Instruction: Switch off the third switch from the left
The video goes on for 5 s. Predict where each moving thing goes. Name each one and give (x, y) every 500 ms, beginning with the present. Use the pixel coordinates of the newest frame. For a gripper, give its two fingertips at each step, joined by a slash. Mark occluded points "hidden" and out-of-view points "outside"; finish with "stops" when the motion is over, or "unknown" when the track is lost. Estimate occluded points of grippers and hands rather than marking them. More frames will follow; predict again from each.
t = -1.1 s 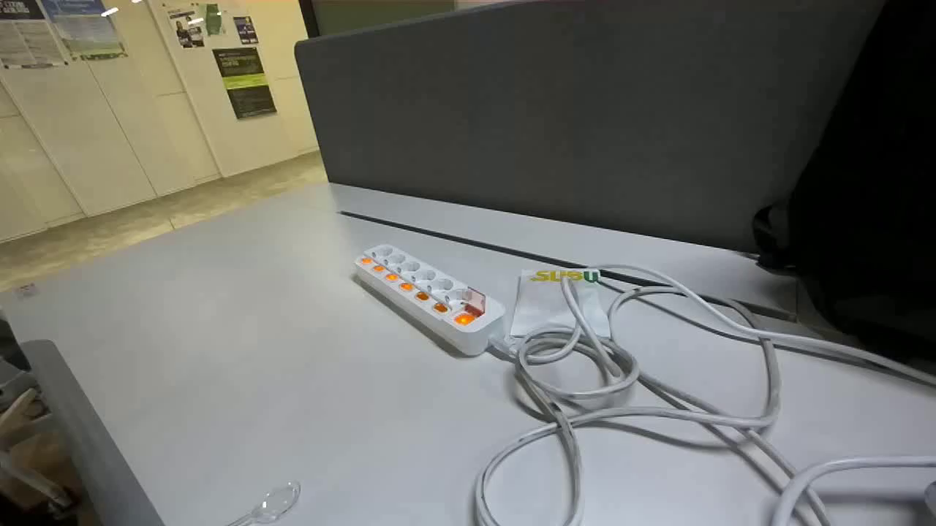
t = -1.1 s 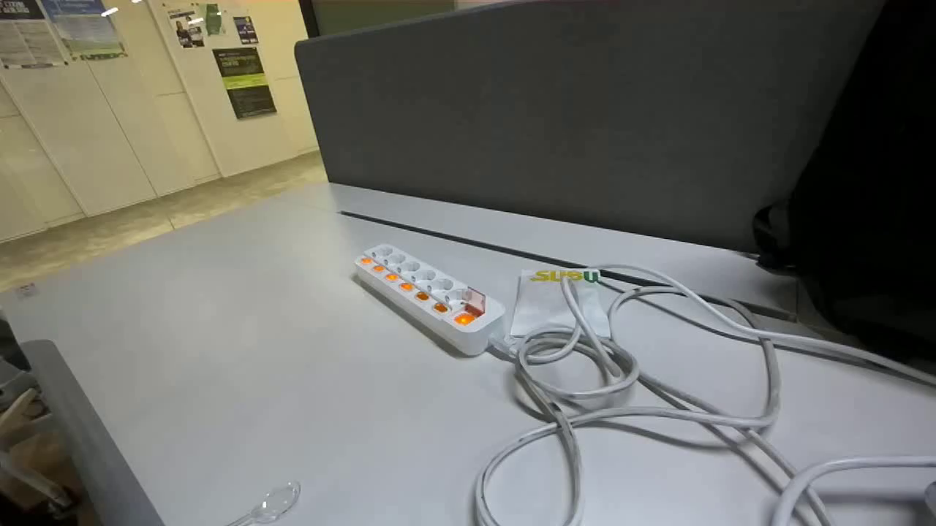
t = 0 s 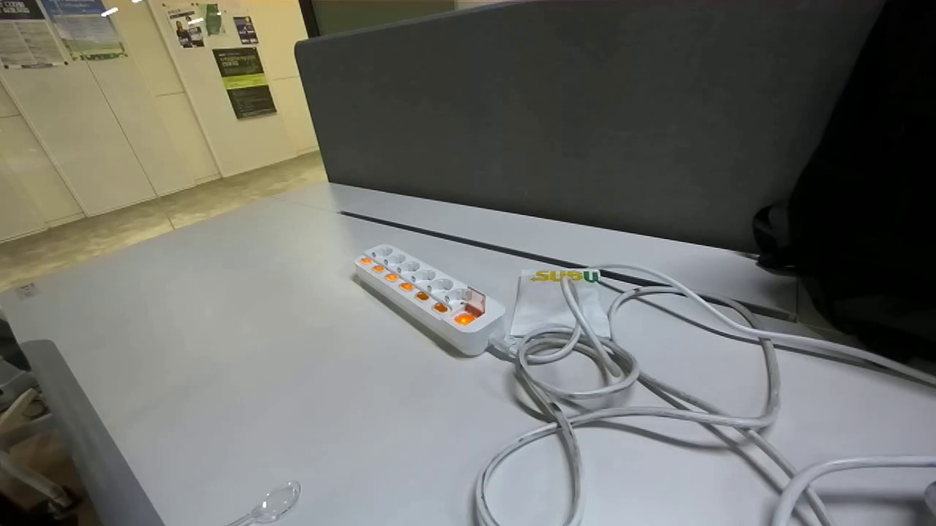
gripper: outside outside (302, 73)/(267, 78) (324, 153)/(319, 152) (347, 197)/(346, 197) (349, 197)/(349, 197) (366, 218)/(366, 218) (377, 238)/(376, 238) (384, 258)/(384, 258) (382, 268)/(381, 268) (380, 271)/(380, 271)

